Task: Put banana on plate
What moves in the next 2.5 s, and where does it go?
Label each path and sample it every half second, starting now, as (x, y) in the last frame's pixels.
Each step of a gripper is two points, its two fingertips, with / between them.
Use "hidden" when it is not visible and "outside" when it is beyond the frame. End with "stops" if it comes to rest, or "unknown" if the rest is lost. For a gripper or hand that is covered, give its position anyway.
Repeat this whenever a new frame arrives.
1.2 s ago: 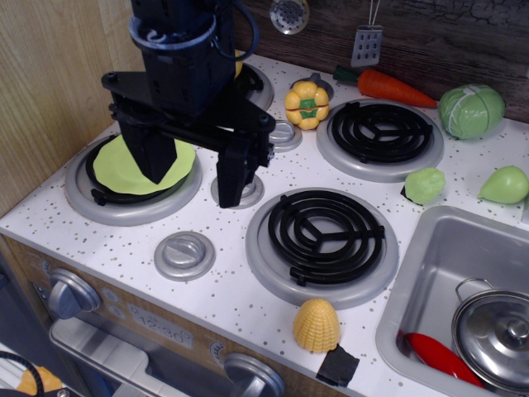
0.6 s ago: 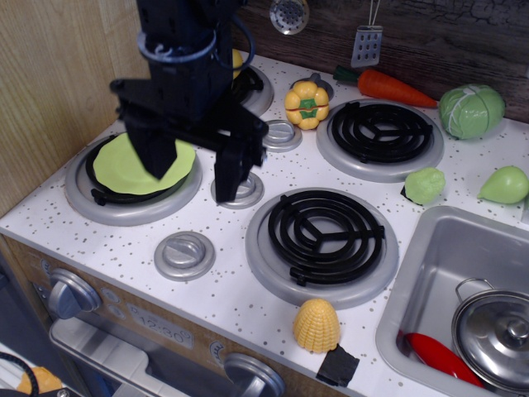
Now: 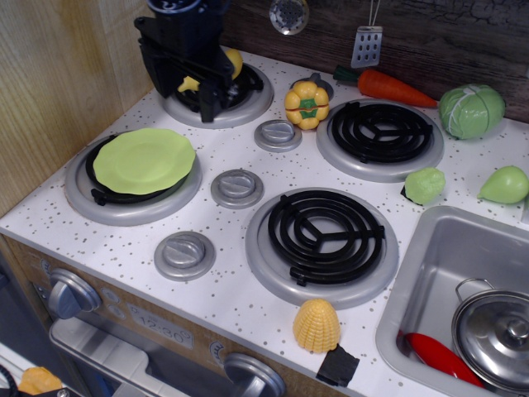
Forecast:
yellow toy banana: (212, 73) (212, 73) (212, 73) (211, 71) (200, 63) (189, 56)
black robot gripper: (166, 98)/(207, 122) (173, 69)/(201, 96) (191, 62)/(216, 87) (201, 67)/(225, 89) (193, 62)/(216, 84) (184, 55)/(206, 78)

